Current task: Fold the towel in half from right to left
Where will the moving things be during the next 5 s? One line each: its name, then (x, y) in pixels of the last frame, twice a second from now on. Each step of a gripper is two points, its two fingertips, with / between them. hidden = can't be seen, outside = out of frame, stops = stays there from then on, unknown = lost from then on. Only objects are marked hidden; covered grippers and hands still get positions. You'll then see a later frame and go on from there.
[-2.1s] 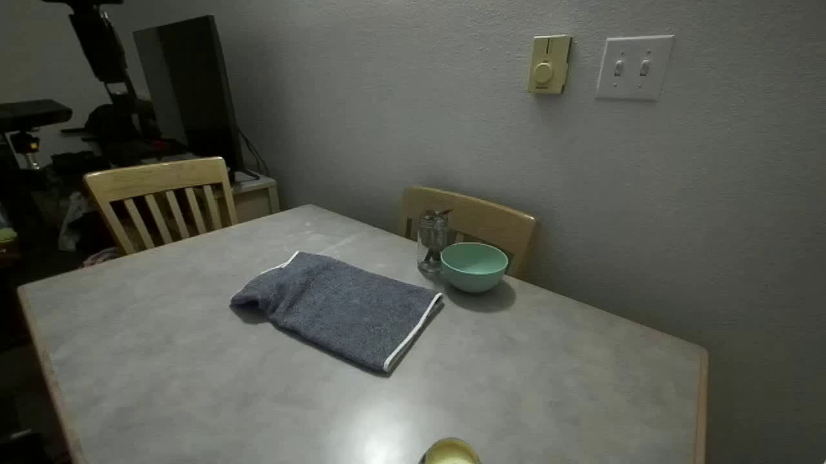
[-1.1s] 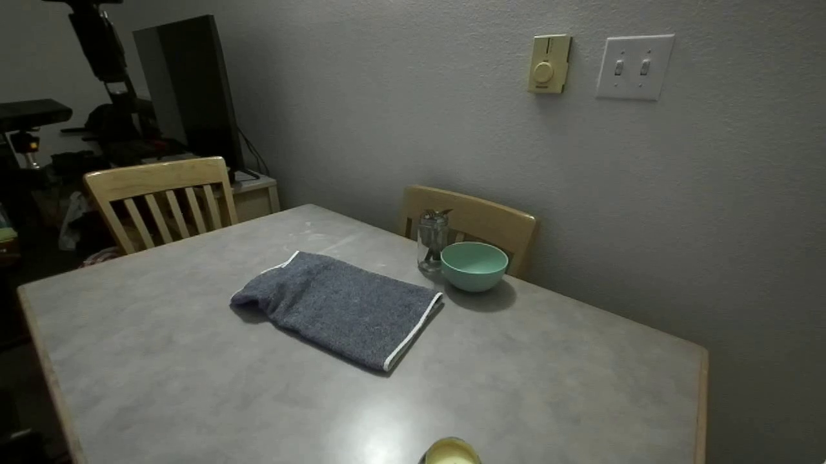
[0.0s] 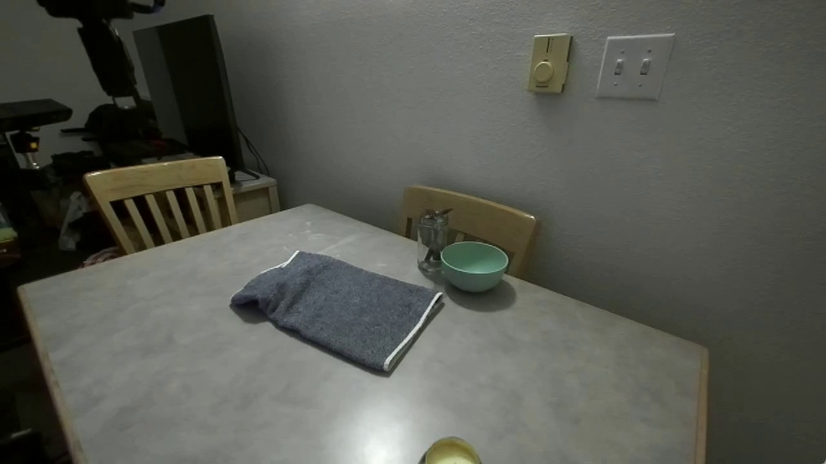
black two-finger gripper: (128, 129)/(137, 125) (161, 153)/(169, 146) (195, 177)/(200, 166) (227, 200)/(230, 187) (251, 221)/(253, 206) (276, 241)/(276, 226) (298, 260)/(296, 242) (324, 274)/(320, 255) (361, 285)/(355, 263) (382, 292)/(376, 267) (383, 292)/(377, 267)

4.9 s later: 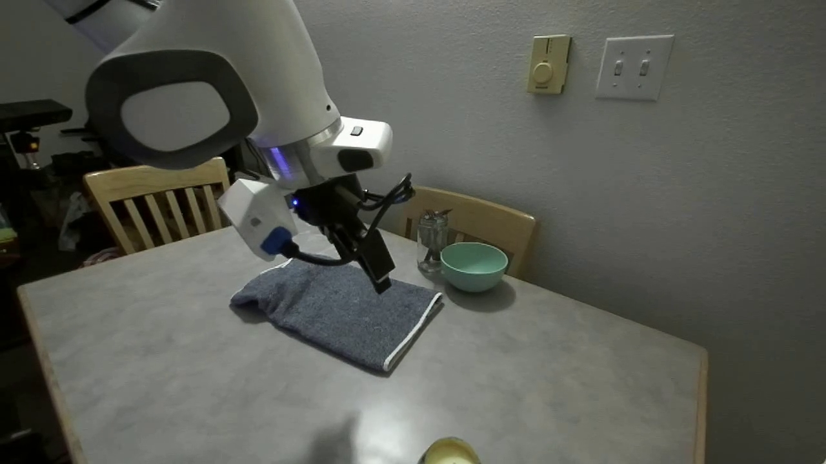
black two-finger gripper: (383, 293)/(377, 268) (374, 276)/(385, 259) (358, 254)/(400, 248) (364, 280)/(418, 278) (373, 309)/(426, 308) (367, 325)/(419, 329) (367, 336)/(416, 348) (372, 336)/(419, 355) (376, 337)/(421, 359) (379, 337)/(423, 362) (376, 332)/(412, 352)

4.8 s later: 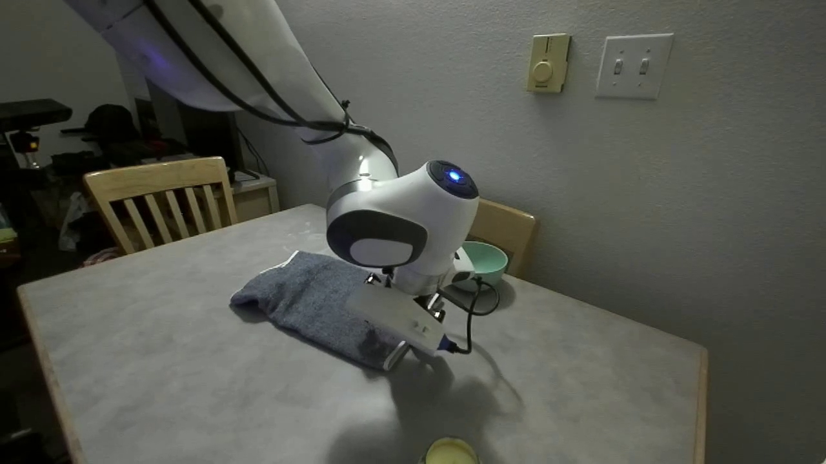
blue-gray striped towel: (342, 308) (342, 308) (342, 308) (344, 305) (334, 291) (330, 283) (327, 282) (324, 280) (318, 279) stops
black two-finger gripper: (372, 333)/(416, 356) (381, 331)/(406, 346) (391, 335)/(399, 340) (397, 312)/(405, 315) (367, 263)/(375, 264) (336, 237)/(344, 238) (327, 233)/(334, 234) (317, 229)/(325, 230) (303, 225)/(311, 225) (296, 223)/(304, 223) (292, 222)/(300, 222)

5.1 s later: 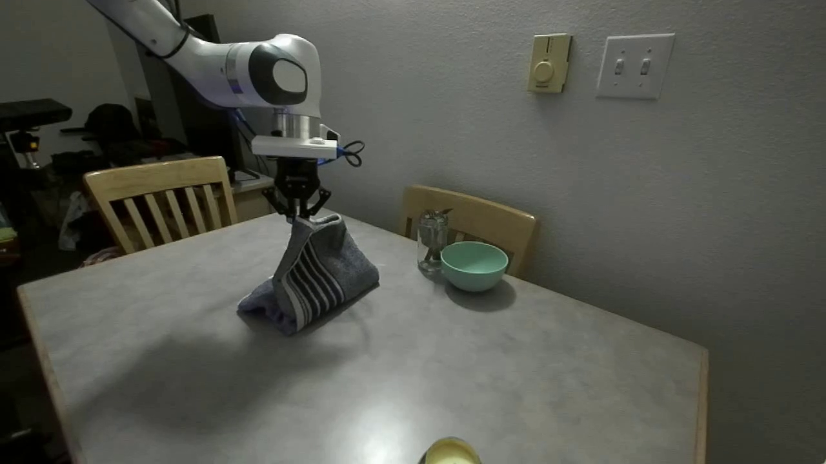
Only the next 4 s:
blue-gray striped towel: (312, 276) (308, 277) (308, 277) (306, 282) (302, 285) stops
black two-finger gripper: (292, 222)/(299, 222) (283, 223)/(290, 223) (283, 223)/(290, 223) (279, 234)/(287, 236) (272, 249)/(282, 251) (260, 244)/(288, 250) (246, 228)/(292, 233) (247, 208)/(293, 212) (249, 198)/(296, 202)

